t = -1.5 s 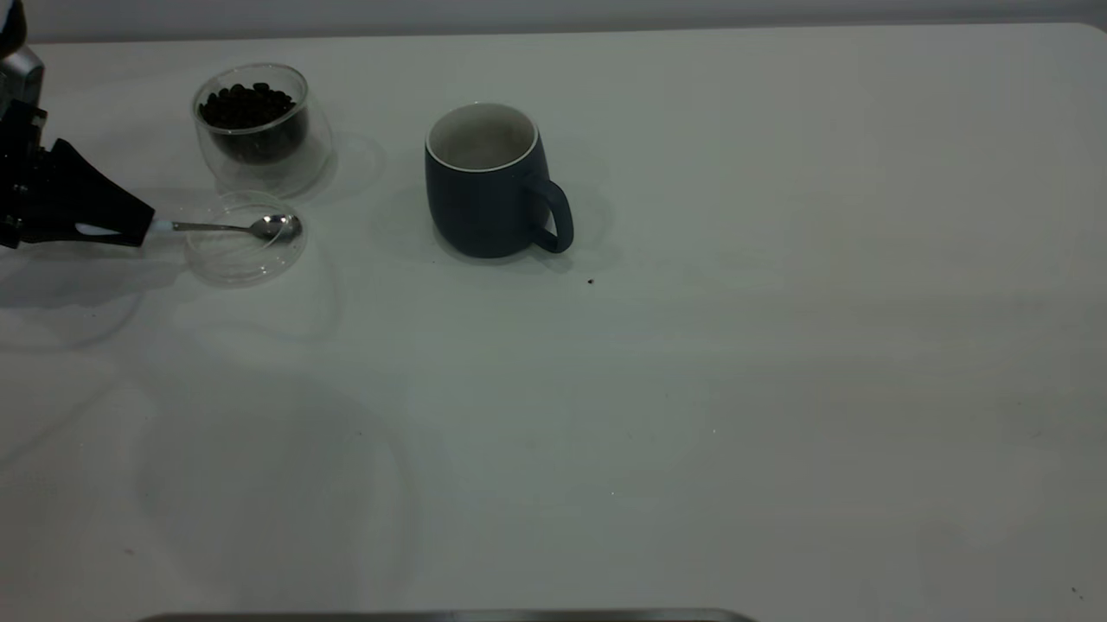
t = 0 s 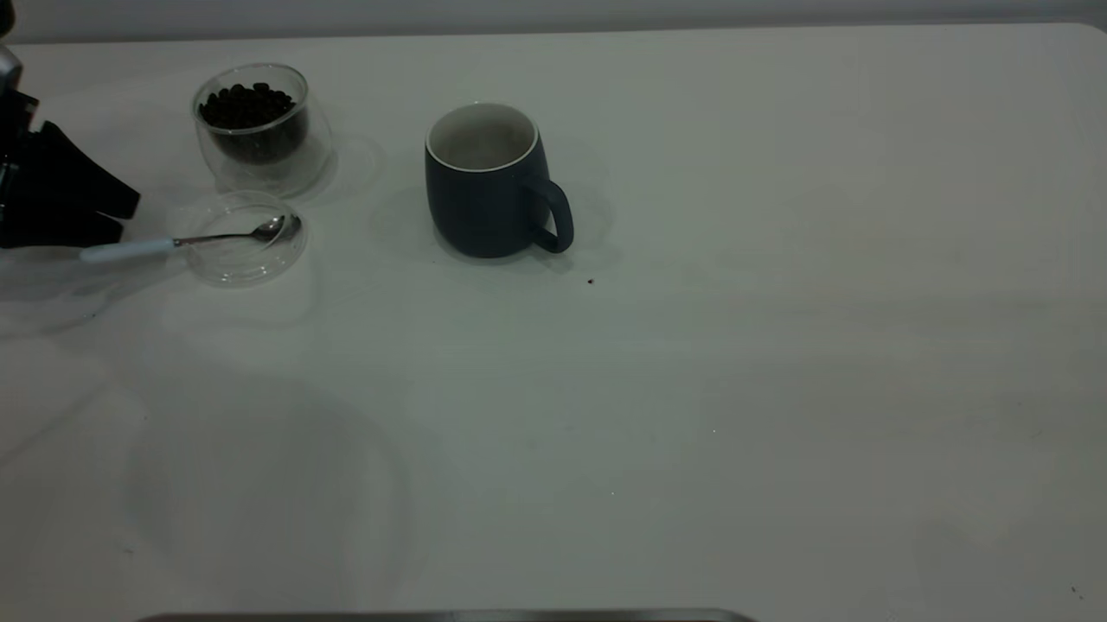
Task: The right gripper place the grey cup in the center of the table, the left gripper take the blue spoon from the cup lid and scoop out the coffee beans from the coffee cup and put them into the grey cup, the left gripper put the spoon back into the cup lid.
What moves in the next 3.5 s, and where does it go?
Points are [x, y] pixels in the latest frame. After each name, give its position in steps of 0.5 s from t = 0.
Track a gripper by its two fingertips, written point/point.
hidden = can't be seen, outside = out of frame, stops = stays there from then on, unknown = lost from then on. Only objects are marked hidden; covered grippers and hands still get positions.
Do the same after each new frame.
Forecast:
robot's left gripper: [115, 232]/[131, 199] outside outside outside outside outside outside outside

